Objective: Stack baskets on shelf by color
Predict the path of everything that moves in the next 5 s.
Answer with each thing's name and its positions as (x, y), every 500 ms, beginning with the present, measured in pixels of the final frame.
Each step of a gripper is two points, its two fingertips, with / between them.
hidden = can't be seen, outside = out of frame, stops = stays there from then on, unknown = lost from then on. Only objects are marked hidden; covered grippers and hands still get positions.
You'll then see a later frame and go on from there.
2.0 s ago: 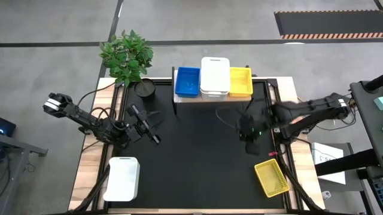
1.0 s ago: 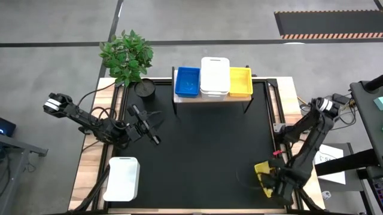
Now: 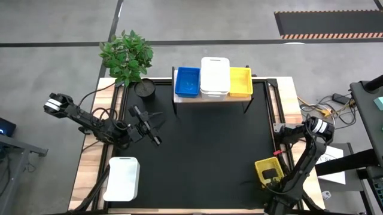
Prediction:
yellow plastic basket: (271, 175) (258, 167) (246, 147) (234, 118) (230, 98) (235, 90) (241, 82) stops
right gripper: (271, 189)/(273, 187) (256, 180)/(258, 178) (244, 161)/(245, 159) (233, 134)/(234, 132) (229, 114)/(229, 112) (235, 105)/(236, 102) (242, 95)/(242, 92) (244, 93)/(245, 91) (243, 96)/(244, 91) (235, 99)/(236, 93) (223, 122)/(223, 115)

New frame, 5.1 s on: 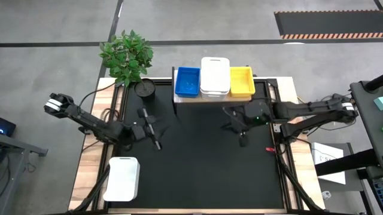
white plastic basket: (122, 179) (122, 179) (122, 179) (123, 177) (125, 174) (126, 171) (161, 148) (175, 138) stops
left gripper: (169, 126)/(166, 118) (160, 155)/(161, 148) (145, 184)/(149, 178) (130, 198)/(136, 195) (130, 191)/(134, 189) (130, 185)/(132, 183) (157, 156)/(159, 154) (167, 144)/(169, 141) (167, 143)/(170, 138) (171, 141)/(173, 134) (170, 137)/(171, 131)
right gripper: (221, 128)/(221, 121) (220, 130)/(220, 124) (220, 132)/(221, 126) (221, 133)/(222, 127) (221, 135)/(222, 128) (222, 137)/(223, 130) (223, 139)/(223, 133) (224, 144)/(223, 137) (217, 145)/(216, 138) (200, 148)/(200, 141) (186, 151)/(186, 143)

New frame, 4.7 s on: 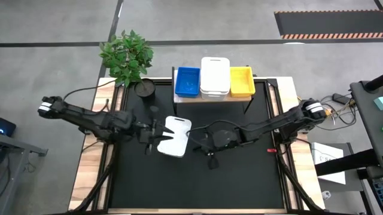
white plastic basket: (175, 136) (175, 136) (175, 136) (175, 136) (177, 140) (181, 137) (186, 120) (192, 104) (199, 89) (207, 78) (215, 67)
left gripper: (174, 139)/(175, 133) (167, 137)/(168, 130) (167, 137)/(168, 130) (166, 137)/(168, 130) (166, 137)/(168, 130) (166, 137)/(167, 130) (166, 136)/(167, 129) (165, 136)/(166, 129) (165, 135)/(166, 128) (165, 132)/(166, 126) (166, 130)/(166, 125)
right gripper: (193, 150)/(193, 143) (181, 152)/(182, 143) (180, 150)/(181, 144) (179, 147)/(179, 144) (184, 150)/(184, 147) (190, 147)/(190, 144) (197, 134)/(197, 131) (203, 121)/(203, 119) (209, 109)/(209, 107) (215, 98)/(215, 95) (221, 86)/(222, 84)

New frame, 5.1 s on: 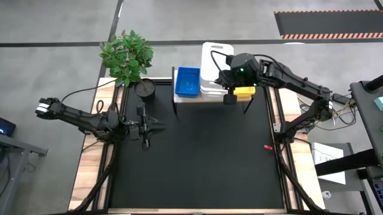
white plastic basket: (217, 64) (215, 67) (215, 69) (214, 72) stops
right gripper: (223, 84)/(223, 82) (220, 86)/(221, 84) (220, 88)/(221, 85) (220, 89)/(221, 87) (221, 90)/(221, 88) (221, 91)/(222, 88) (221, 91)/(222, 89) (222, 91)/(222, 88) (222, 91)/(223, 87) (217, 91)/(218, 86) (207, 90)/(208, 83)

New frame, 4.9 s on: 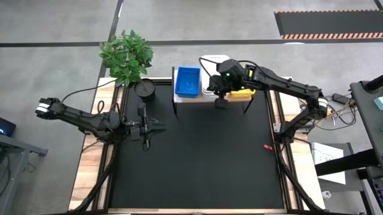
left gripper: (166, 130)/(166, 125) (166, 130)/(166, 125) (172, 130)/(172, 125) (180, 123)/(181, 118) (185, 112)/(186, 106) (183, 99)/(184, 93) (181, 96)/(184, 90) (181, 95)/(183, 92) stops
right gripper: (207, 90)/(209, 84) (205, 90)/(206, 83) (212, 120)/(212, 112) (221, 133)/(221, 126) (230, 134)/(231, 130) stops

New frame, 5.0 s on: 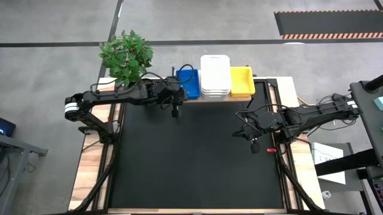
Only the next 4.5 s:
left gripper: (182, 97)/(183, 94) (182, 97)/(183, 94) (182, 97)/(184, 94) (181, 97)/(184, 93) (179, 105)/(180, 99) (177, 112)/(177, 106) (163, 115)/(161, 106) (156, 117)/(155, 107) (154, 118)/(156, 108) (155, 117)/(154, 110)
right gripper: (232, 136)/(232, 132) (232, 136)/(232, 132) (232, 136)/(232, 132) (232, 136)/(232, 132) (234, 135)/(234, 131) (236, 134)/(236, 131) (245, 129)/(245, 127) (256, 125)/(256, 123) (254, 127)/(255, 124) (248, 130)/(250, 127)

